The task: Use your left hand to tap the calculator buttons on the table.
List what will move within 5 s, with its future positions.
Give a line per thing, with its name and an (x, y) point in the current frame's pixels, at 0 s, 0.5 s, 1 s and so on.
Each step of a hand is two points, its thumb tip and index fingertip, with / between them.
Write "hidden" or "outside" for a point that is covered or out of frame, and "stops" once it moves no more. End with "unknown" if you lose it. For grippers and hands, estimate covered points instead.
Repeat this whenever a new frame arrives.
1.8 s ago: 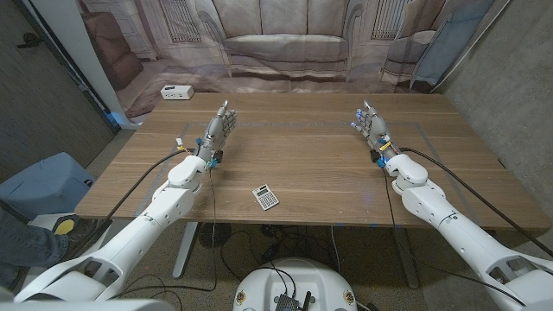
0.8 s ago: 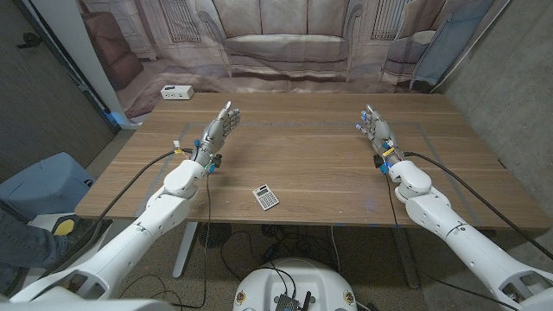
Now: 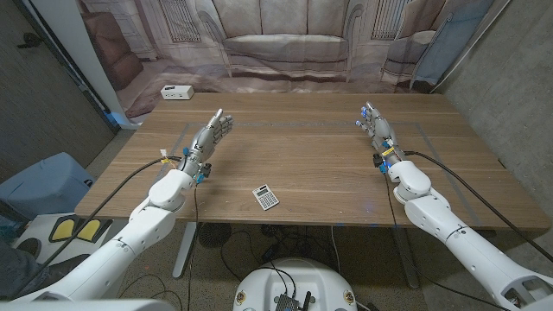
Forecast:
left robot hand: (221, 110)/(231, 117) (221, 117)/(231, 123) (220, 124)/(230, 129) (217, 130)/(227, 134) (214, 135)/(225, 138) (211, 138)/(223, 141) (210, 140)/(222, 143) (211, 144)/(219, 144) (216, 151)/(218, 145) (224, 161)/(222, 149) (233, 168)/(227, 154)
right robot hand: (367, 103)/(363, 109) (370, 103)/(365, 109) (373, 104)/(368, 110) (374, 105)/(369, 111) (377, 105)/(371, 109) (379, 105)/(373, 109) (380, 105)/(373, 110) (378, 105)/(373, 111) (374, 107)/(370, 111) (371, 109)/(366, 113) (369, 111)/(365, 116)

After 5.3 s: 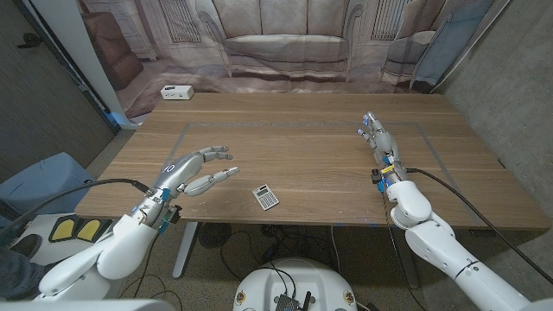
left robot hand: (239, 169)/(232, 158) (249, 171)/(237, 165) (257, 175)/(238, 169) (262, 177)/(241, 173) (264, 179)/(245, 175) (267, 183)/(251, 178) (267, 191)/(253, 183) (263, 195)/(255, 185) (264, 201)/(258, 190) (265, 205)/(259, 194) (265, 207)/(260, 197)
right robot hand: (369, 112)/(365, 117) (374, 117)/(369, 120) (374, 117)/(369, 121) (374, 118)/(369, 123) (376, 119)/(372, 123) (379, 119)/(374, 123) (383, 118)/(377, 122) (386, 118)/(380, 121) stops

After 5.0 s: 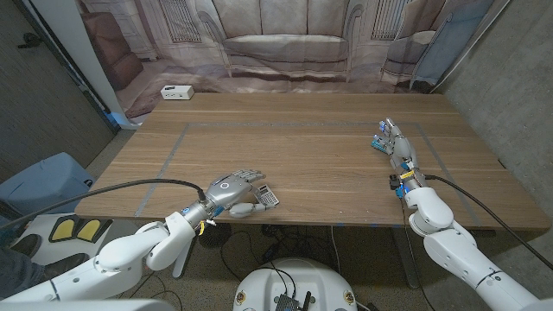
left robot hand: (265, 207)/(260, 197) (268, 207)/(261, 198) (268, 208)/(261, 198) (269, 208)/(262, 198) (269, 208)/(262, 197) (270, 207)/(262, 197) (276, 205)/(261, 198) (275, 205)/(261, 198) (269, 203)/(260, 197) (268, 199)/(257, 193) (275, 194)/(257, 187)

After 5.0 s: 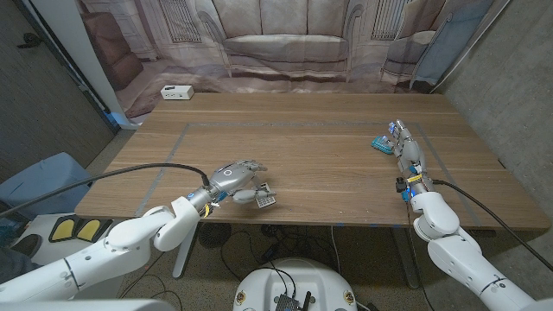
left robot hand: (275, 194)/(257, 187) (275, 189)/(263, 177) (275, 185)/(268, 166) (275, 179)/(271, 157) (276, 172)/(270, 151) (275, 163)/(268, 144) (273, 155)/(264, 137) (270, 145)/(260, 130) (268, 134)/(255, 122) (264, 123)/(253, 115) (260, 114)/(249, 110)
right robot hand: (398, 120)/(391, 124) (400, 119)/(393, 123) (401, 118)/(394, 122) (401, 117)/(394, 120) (400, 114)/(393, 119) (398, 113)/(390, 117) (396, 111)/(389, 115) (395, 109)/(388, 114) (393, 108)/(386, 112) stops

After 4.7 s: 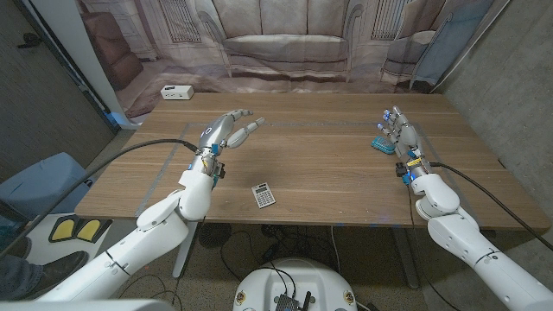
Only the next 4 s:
left robot hand: (263, 119)/(251, 112) (258, 111)/(248, 109) (252, 105)/(244, 107) (247, 100)/(241, 105) (246, 95)/(243, 101) (247, 91)/(248, 98) (249, 90)/(252, 99) stops
right robot hand: (395, 106)/(386, 111) (397, 103)/(389, 108) (397, 100)/(388, 106) (394, 98)/(385, 104) (392, 98)/(384, 102) (391, 98)/(383, 102) (388, 99)/(380, 104) (382, 100)/(375, 106) (379, 100)/(372, 107)

